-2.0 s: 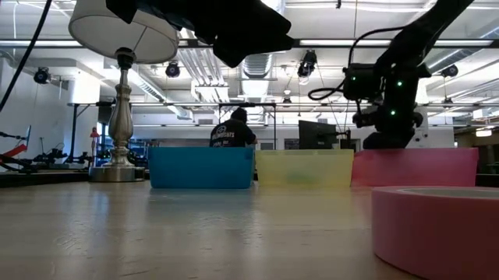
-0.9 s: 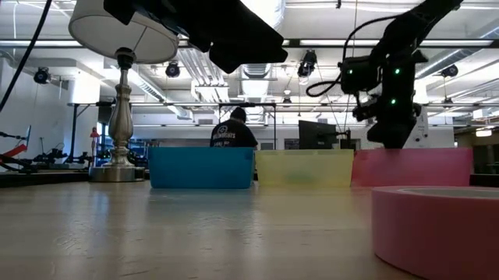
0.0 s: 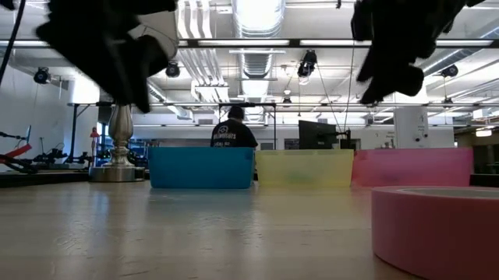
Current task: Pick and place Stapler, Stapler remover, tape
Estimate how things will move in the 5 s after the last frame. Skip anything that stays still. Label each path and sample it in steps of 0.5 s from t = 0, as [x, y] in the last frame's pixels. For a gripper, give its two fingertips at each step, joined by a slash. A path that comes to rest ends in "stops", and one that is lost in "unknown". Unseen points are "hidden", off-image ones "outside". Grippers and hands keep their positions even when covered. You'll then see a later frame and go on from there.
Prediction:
pink tape roll: [457, 233] [457, 233] [457, 233] [457, 233] [438, 187] [430, 132] [390, 93] [391, 141] hidden hidden hidden
robot's left gripper: [152, 108]/[136, 101] [59, 133]/[32, 132] [61, 133]/[35, 132] [62, 133]/[35, 132] [66, 132]/[37, 131] [92, 123]/[67, 122] [116, 109]/[97, 103] [127, 104]/[110, 96] [129, 102]/[115, 91] [131, 100]/[117, 89] [113, 107]/[95, 99]
robot's right gripper: [360, 87]/[364, 105] [415, 10]/[397, 78] outside/[475, 176] [470, 187]/[435, 198] [432, 214]/[420, 211] [421, 136]/[417, 135] [392, 92]/[392, 91] [396, 141]/[398, 140] [406, 171]/[410, 168] [406, 164]/[413, 163] [387, 140]/[395, 141]

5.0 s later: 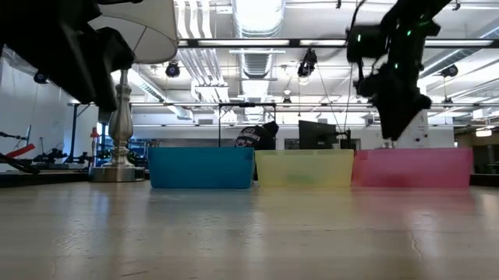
red tape roll: hidden hidden hidden hidden hidden [136, 93] [187, 34] [193, 24] [193, 18] [195, 12] [207, 7]
robot's left gripper: [113, 107]/[95, 99] outside outside outside outside [157, 94]/[157, 93] [196, 45]/[197, 43] [200, 36]/[202, 34] [203, 31]/[204, 28] [204, 29]/[205, 25] [211, 15]/[214, 11]
robot's right gripper: [387, 140]/[395, 141] [339, 91]/[341, 100] [326, 107]/[326, 115] [327, 113]/[327, 120] [312, 117]/[314, 124] [254, 64]/[249, 81] outside/[210, 12] [224, 8]/[218, 21] [223, 4]/[214, 24] outside/[216, 12] outside

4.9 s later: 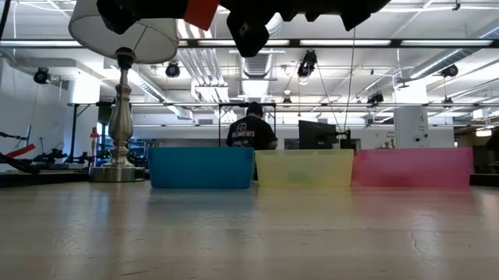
red tape roll: [203, 2] [222, 25] [242, 47] [261, 70] [353, 82] hidden hidden hidden hidden hidden hidden
robot's left gripper: [211, 15]/[213, 12] [213, 16]/[216, 12] [213, 21]/[215, 17] [211, 48]/[219, 37] [210, 51]/[219, 40] [211, 54]/[220, 44] [218, 63]/[229, 53] [212, 41]/[220, 31] [170, 10]/[172, 1] [135, 42]/[129, 33] [125, 45]/[114, 34]
robot's right gripper: outside outside outside [253, 60]/[251, 65] [344, 92]/[345, 91] [392, 158]/[395, 158] [405, 171]/[409, 169] [436, 145]/[444, 144] [396, 87]/[399, 94] [418, 0]/[399, 15] [438, 8]/[413, 20]

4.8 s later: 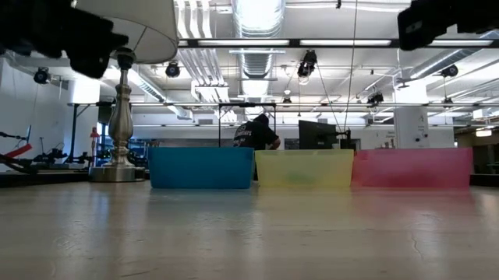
robot's left gripper: [125, 32]/[111, 19] [123, 46]/[114, 37] [120, 68]/[112, 62] [121, 74]/[113, 69] stops
robot's right gripper: outside/[416, 3] [429, 28]/[407, 37] [431, 44]/[411, 52] [432, 58]/[411, 64] [430, 52]/[410, 57] [407, 55]/[394, 59] [384, 70]/[377, 74] [389, 80]/[384, 84] [401, 69]/[394, 73] stops

